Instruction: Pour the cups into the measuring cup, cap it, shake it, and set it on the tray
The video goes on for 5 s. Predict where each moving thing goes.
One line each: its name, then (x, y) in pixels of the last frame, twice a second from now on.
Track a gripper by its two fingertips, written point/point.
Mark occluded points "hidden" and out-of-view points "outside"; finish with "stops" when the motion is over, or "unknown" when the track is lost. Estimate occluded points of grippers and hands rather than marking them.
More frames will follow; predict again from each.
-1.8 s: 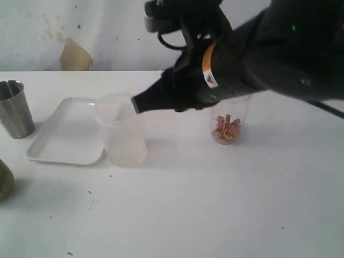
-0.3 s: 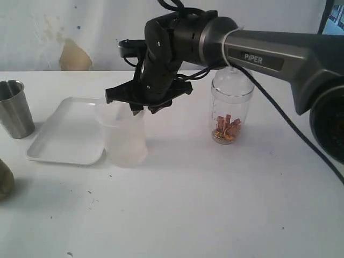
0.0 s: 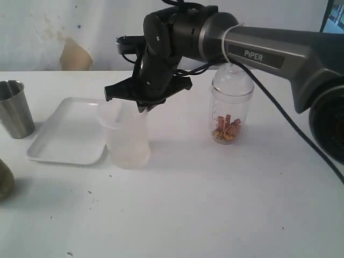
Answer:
translucent plastic cup: (125, 132) (128, 141) (82, 171) (80, 179) (78, 187) stops
robot's right gripper: (141, 108)/(145, 107) (141, 114)/(144, 113) (97, 137)/(100, 135) (87, 156)/(91, 154) (73, 162)/(101, 146) (71, 121)/(101, 102) (108, 51)/(136, 31) (176, 57)/(214, 39) (193, 87)/(247, 63) (230, 117)/(279, 100) (219, 120)/(261, 110)

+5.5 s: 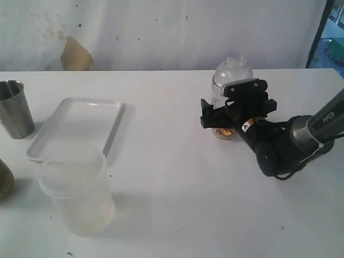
clear lidded measuring shaker with brown pieces: (231, 96) (231, 95) (219, 78) (147, 49) (80, 55) (73, 83) (66, 90) (64, 92) (69, 98) stops
robot's right gripper: (203, 102)/(242, 92) (206, 97)/(242, 93) (200, 85)/(232, 83) (125, 44)/(159, 34) (56, 65)/(91, 52) (50, 91)/(83, 79) (45, 100)/(77, 85) (43, 102)/(74, 86) (42, 104)/(79, 85) (37, 80)/(77, 62) (24, 46)/(69, 30)

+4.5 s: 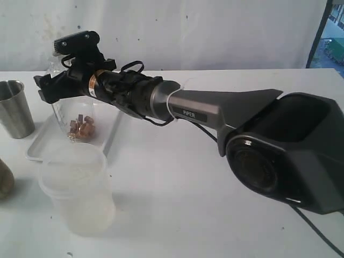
robot's right gripper: (37, 80)/(77, 62) (24, 46)/(69, 30) outside outside outside outside outside outside outside outside outside

